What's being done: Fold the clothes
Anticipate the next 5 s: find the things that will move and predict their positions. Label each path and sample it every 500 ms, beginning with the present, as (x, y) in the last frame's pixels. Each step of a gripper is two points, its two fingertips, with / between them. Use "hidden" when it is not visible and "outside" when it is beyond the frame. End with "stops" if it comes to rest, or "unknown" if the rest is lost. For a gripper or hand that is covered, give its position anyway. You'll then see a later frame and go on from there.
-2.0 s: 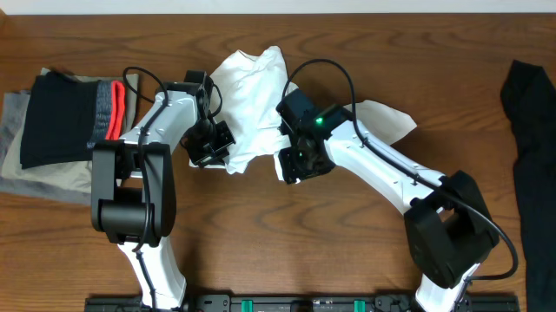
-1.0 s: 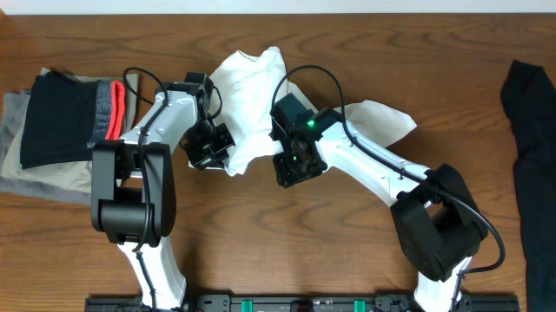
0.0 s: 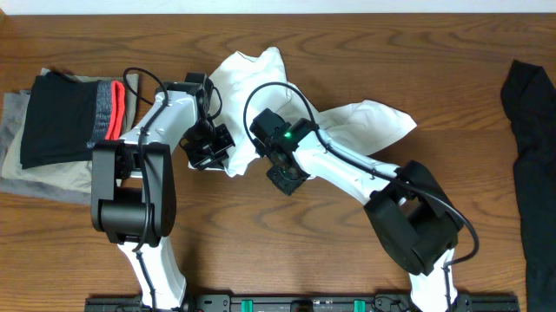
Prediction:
white T-shirt: (291, 120) (291, 120) (291, 120) (291, 120) (291, 120) (291, 120) (286, 121) (285, 122) (311, 125) (356, 139) (308, 104)
robot's left gripper: (226, 165)/(227, 165) (226, 165)/(227, 165) (226, 165)/(227, 165) (226, 165)/(227, 165) (226, 165)/(227, 165) (225, 167)/(226, 167) (220, 143)/(221, 143) (210, 124)/(211, 124) (182, 88)/(183, 88) (155, 70)/(156, 70) outside
robot's right gripper: (284, 185)/(297, 173) (291, 173)/(292, 173) (291, 172)/(298, 166) (278, 176)/(292, 161) (279, 182)/(289, 169) (289, 167)/(289, 167) (331, 122)/(331, 122) (384, 99)/(384, 99) (506, 77)/(506, 77) (548, 67)/(548, 67) outside

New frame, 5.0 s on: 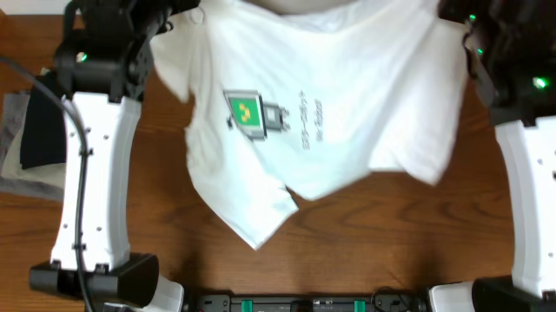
white T-shirt: (308, 104) (304, 21) (299, 105) (299, 107) (299, 107) (299, 107) (299, 107) (299, 107) (306, 115) (322, 126) (333, 130)
robot's left gripper: outside outside (189, 114)/(201, 111) (190, 138)/(220, 130) (184, 147)/(211, 138) (183, 148)/(208, 138) (185, 145)/(208, 136) (186, 153)/(209, 144) (192, 159)/(203, 154) (191, 173)/(201, 169) (197, 176)/(201, 174)
robot's right gripper: outside outside (413, 105)/(438, 109) (406, 121)/(416, 123) (377, 171)/(396, 177) (370, 177)/(395, 188) (374, 173)/(393, 182) (382, 178)/(390, 182) (404, 195)/(404, 195) (445, 197)/(445, 197) (451, 186)/(474, 202)

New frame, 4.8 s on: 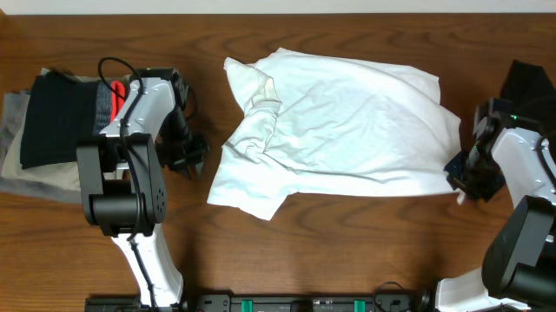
white T-shirt: (333, 130) (334, 131) (336, 132) (336, 133) (335, 134) (333, 139) (332, 139) (331, 140) (331, 140) (330, 140) (328, 143)
robot's left gripper: (192, 177)/(198, 175) (216, 168)/(218, 168) (233, 184)/(234, 184) (235, 184)/(236, 184) (224, 193)/(224, 192) (211, 215)/(212, 215) (190, 224)/(191, 223) (205, 203)/(206, 203) (213, 211)/(214, 210) (205, 228)/(206, 228) (188, 248)/(189, 248)
robot's right gripper: (456, 188)/(468, 198) (454, 162)/(473, 175) (448, 151)/(461, 160) (446, 149)/(458, 157) (446, 148)/(458, 156) (448, 141)/(460, 149) (452, 125)/(463, 132) (445, 119)/(455, 126) (441, 121)/(451, 128) (442, 120)/(452, 126) (443, 115)/(453, 122)

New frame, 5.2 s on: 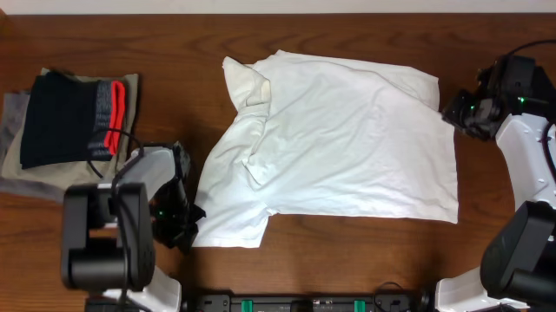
white T-shirt: (328, 145) (328, 145) (328, 145) (328, 145) (329, 145) (339, 143) (351, 140) stops
robot's left gripper: (184, 250)/(185, 250) (187, 218)/(187, 218) (191, 221)/(195, 219) (192, 222)/(195, 219) (192, 221)/(195, 218) (192, 221)/(195, 218) (192, 219)/(195, 217) (204, 146)/(246, 143) (234, 78)/(273, 88) (271, 90)/(304, 107) (266, 96)/(298, 114)
robot's right gripper: (446, 108)/(455, 114) (434, 93)/(440, 96) (428, 58)/(435, 61) (424, 81)/(424, 81) (426, 81)/(426, 81) (454, 72)/(454, 72) (464, 48)/(482, 57) (456, 25)/(490, 42) (404, 40)/(437, 49) (401, 41)/(434, 51) (401, 43)/(434, 53)

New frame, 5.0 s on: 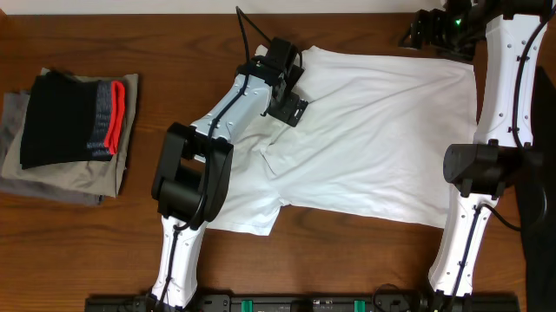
white T-shirt: (351, 140) (351, 140) (326, 133) (309, 130) (295, 127) (295, 127) (295, 127) (295, 127) (294, 128) (291, 135) (288, 142)
robot's left gripper: (266, 95)/(298, 113) (264, 99)/(279, 107) (229, 90)/(239, 94) (184, 80)/(199, 84) (146, 80)/(173, 80) (159, 113)/(200, 110) (189, 156)/(192, 155) (193, 174)/(194, 174) (194, 198)/(195, 198) (193, 220)/(194, 219) (197, 241)/(198, 240)
robot's right gripper: (401, 43)/(434, 53) (402, 46)/(435, 56) (403, 47)/(436, 56) (398, 48)/(431, 56) (395, 49)/(429, 58) (370, 55)/(406, 60) (381, 58)/(401, 60) (389, 76)/(389, 76) (394, 76)/(394, 76) (411, 75)/(411, 75) (418, 73)/(418, 73)

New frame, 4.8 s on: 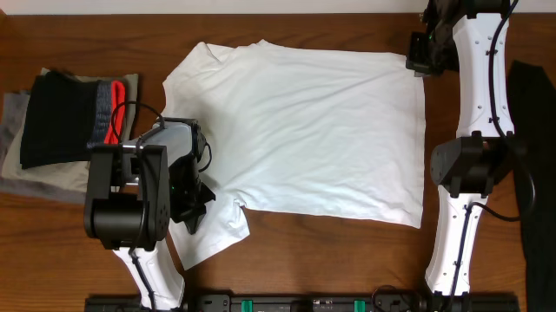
white T-shirt: (288, 141) (288, 143) (288, 145) (288, 146) (288, 146) (289, 146) (294, 146) (299, 146) (309, 144) stops
robot's left gripper: (193, 232)/(194, 231) (208, 242)/(209, 242) (195, 219)/(200, 216) (169, 213)/(210, 195) (169, 211)/(210, 193) (169, 212)/(210, 194) (169, 212)/(210, 194) (169, 212)/(210, 195) (169, 212)/(210, 194) (171, 229)/(215, 210) (195, 258)/(230, 239)
robot's right gripper: (417, 74)/(417, 74) (418, 72)/(418, 72) (408, 71)/(408, 71) (397, 127)/(397, 127) (389, 197)/(389, 197) (391, 218)/(391, 218) (399, 216)/(399, 216) (420, 208)/(420, 208) (447, 201)/(448, 201) (440, 175)/(466, 200) (447, 155)/(481, 186)

